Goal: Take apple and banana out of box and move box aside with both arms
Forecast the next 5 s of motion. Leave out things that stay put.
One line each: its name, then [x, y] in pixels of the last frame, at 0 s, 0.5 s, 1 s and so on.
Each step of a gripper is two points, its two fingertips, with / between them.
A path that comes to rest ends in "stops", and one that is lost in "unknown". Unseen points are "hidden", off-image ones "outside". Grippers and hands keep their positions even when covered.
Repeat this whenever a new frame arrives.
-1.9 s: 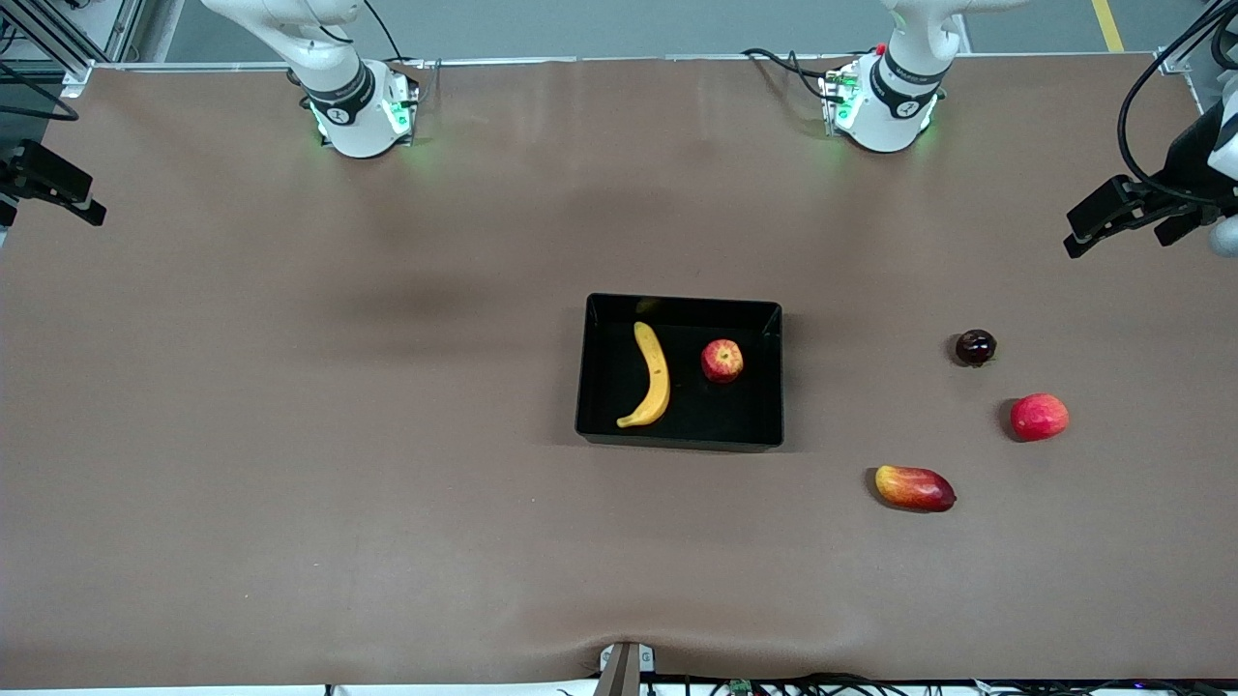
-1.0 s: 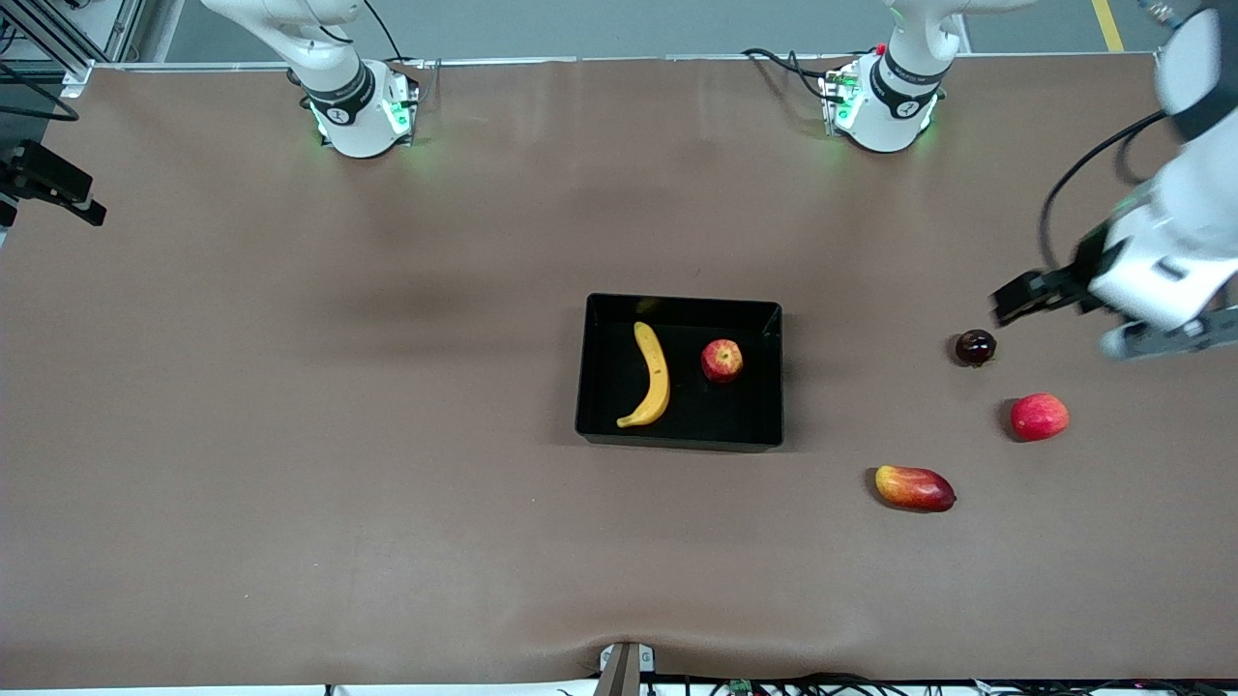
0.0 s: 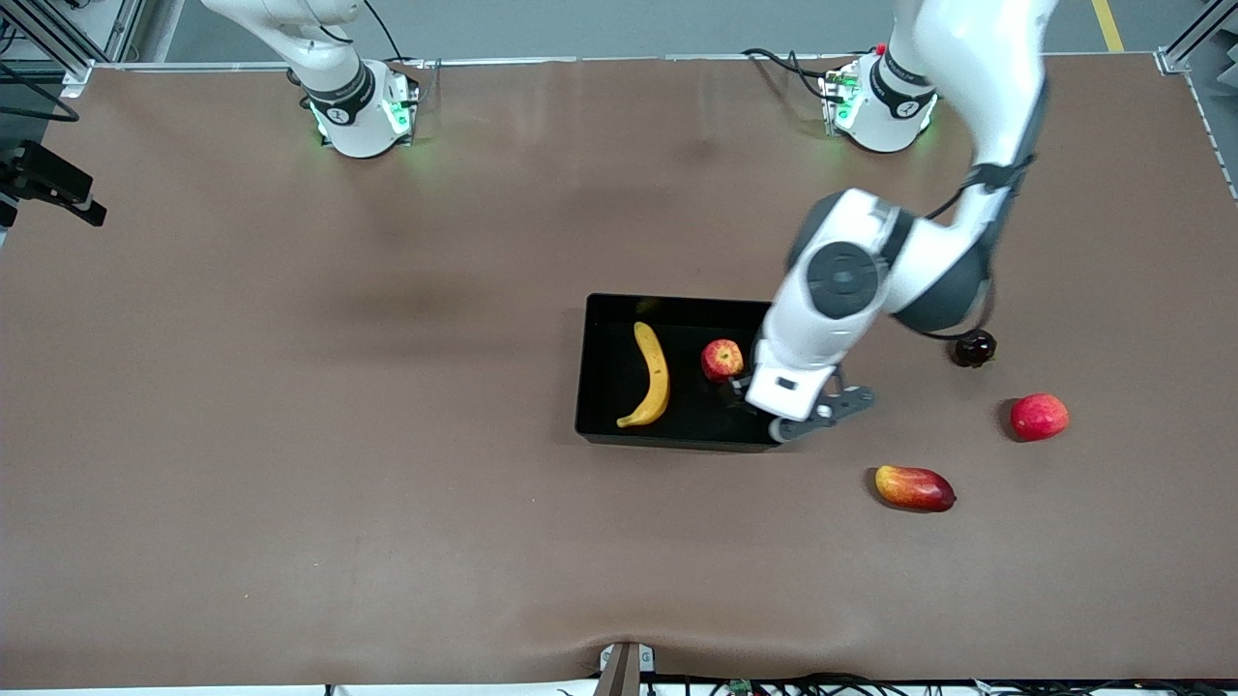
red-yellow apple: [722, 360] [722, 360] hidden hidden hidden [871, 417] [941, 425] [923, 423] [898, 411] stops
robot's left gripper: [741, 401]/[795, 379] [711, 381]/[760, 359] [701, 376]/[747, 353] [701, 370]/[732, 354] [716, 389]/[750, 372] [859, 427]/[898, 411] [931, 433]/[967, 418] [916, 434]/[949, 419] [880, 421]/[911, 405] [870, 418]/[910, 398] [863, 412]/[916, 390]
robot's right gripper: [17, 219]/[100, 219] [17, 219]/[100, 219] [17, 219]/[100, 219] [17, 219]/[100, 219] [17, 219]/[100, 219] [28, 231]/[108, 230] [50, 252]/[127, 251] [53, 255]/[130, 254] [62, 263]/[136, 262] [62, 263]/[136, 262] [75, 272]/[148, 271]

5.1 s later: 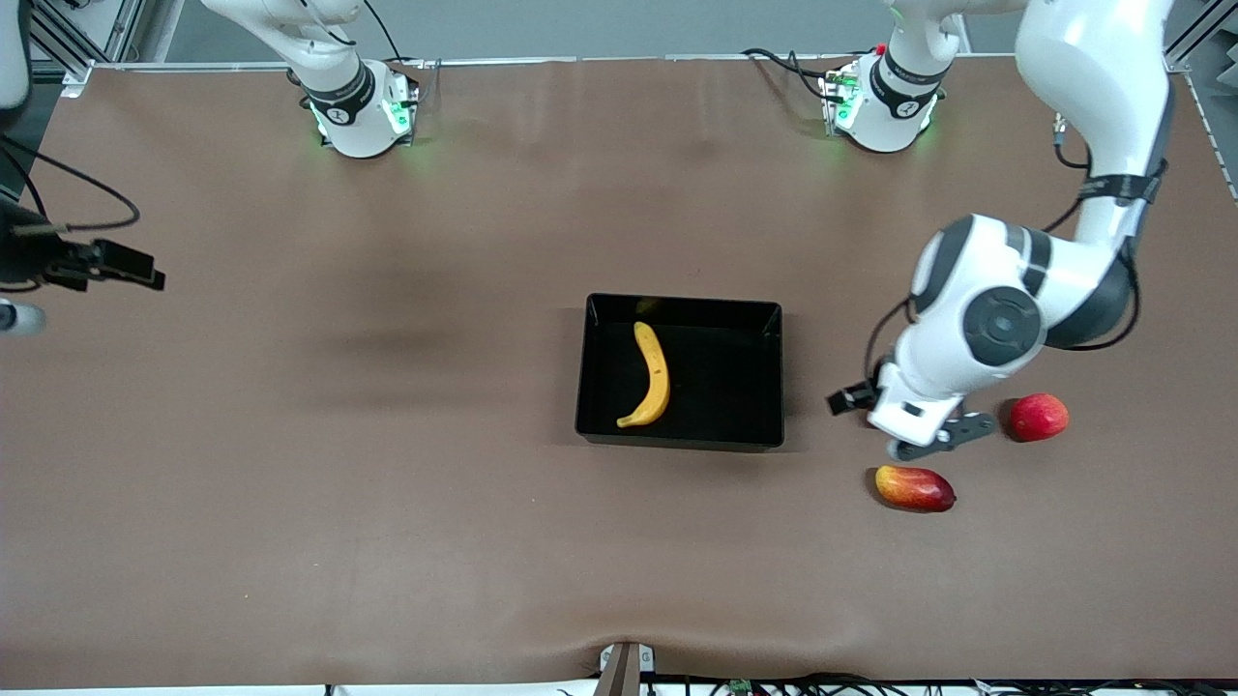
yellow banana: [652, 377] [652, 377] [652, 377] [648, 377] [645, 378] [662, 386] [765, 401] [922, 407] [979, 403] [964, 403] [961, 405]
black box: [681, 371] [681, 371] [681, 371] [681, 371] [681, 371] [681, 371] [681, 371] [681, 371] [682, 374] [642, 379] [546, 381]
robot's left gripper: [839, 407]/[895, 388] [700, 384]/[758, 378] [640, 389]/[693, 388] [627, 383]/[674, 384] [639, 384]/[657, 384] [643, 393]/[663, 393] [763, 407]/[786, 402] [949, 418]/[969, 409] [976, 403]/[994, 393] [955, 407]/[972, 398] [954, 412]/[980, 399]
robot's right gripper: [90, 285]/[161, 284] [189, 349]/[250, 343] [197, 349]/[256, 344] [240, 345]/[296, 346] [313, 350]/[370, 355] [354, 357]/[408, 364] [460, 370]/[513, 378] [548, 371]/[598, 383] [573, 378]/[596, 382] [571, 389]/[574, 390] [482, 396]/[485, 396]

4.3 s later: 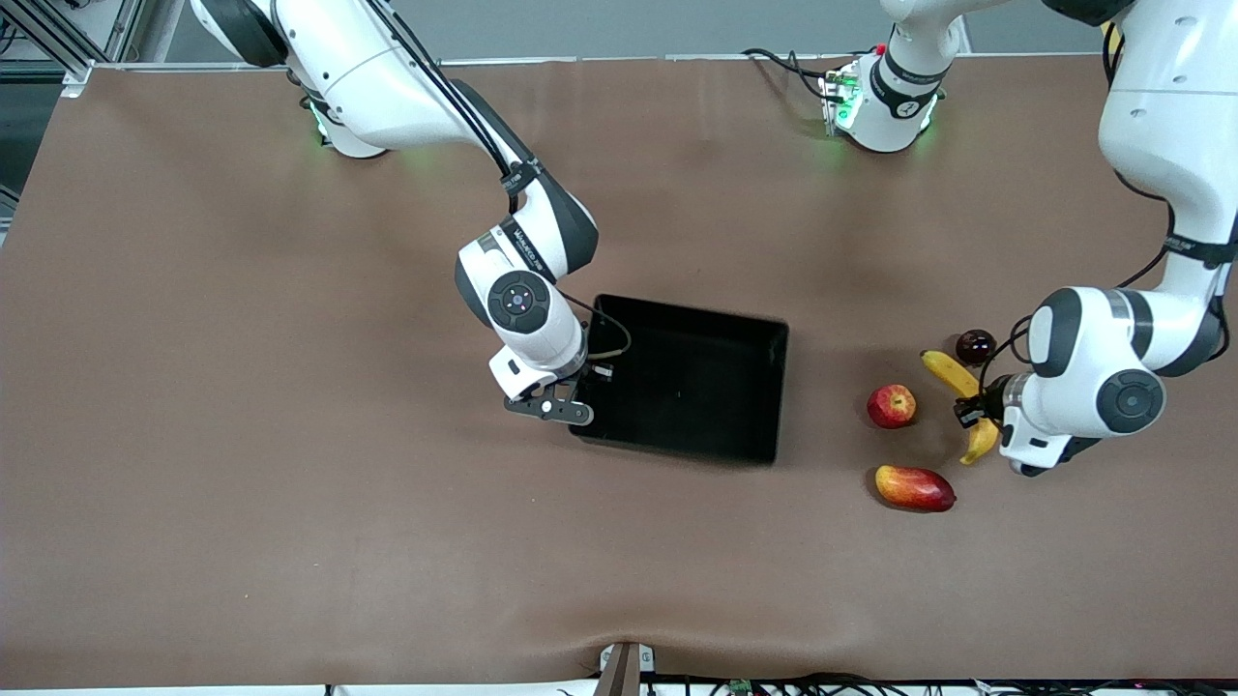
black box: [683, 379] [587, 380] [491, 382] [394, 382] [297, 375] [271, 369] stops
robot's left gripper: [962, 405]/[979, 395] [956, 409]/[976, 398] [957, 425]/[1002, 403] [1015, 420]/[1079, 399] [1060, 399]/[1135, 379] [1081, 348]/[1167, 330] [1099, 320]/[1189, 305] [1087, 293]/[1176, 281] [1047, 256]/[1129, 249] [1035, 232]/[1117, 226] [1033, 234]/[1114, 227]
robot's right gripper: [581, 384]/[585, 385] [532, 396]/[535, 396] [400, 389]/[404, 390] [278, 386]/[281, 386] [183, 387]/[186, 387] [172, 378]/[175, 378] [180, 377]/[188, 377] [117, 396]/[161, 394] [75, 420]/[143, 412] [45, 312]/[120, 314] [38, 216]/[118, 218]

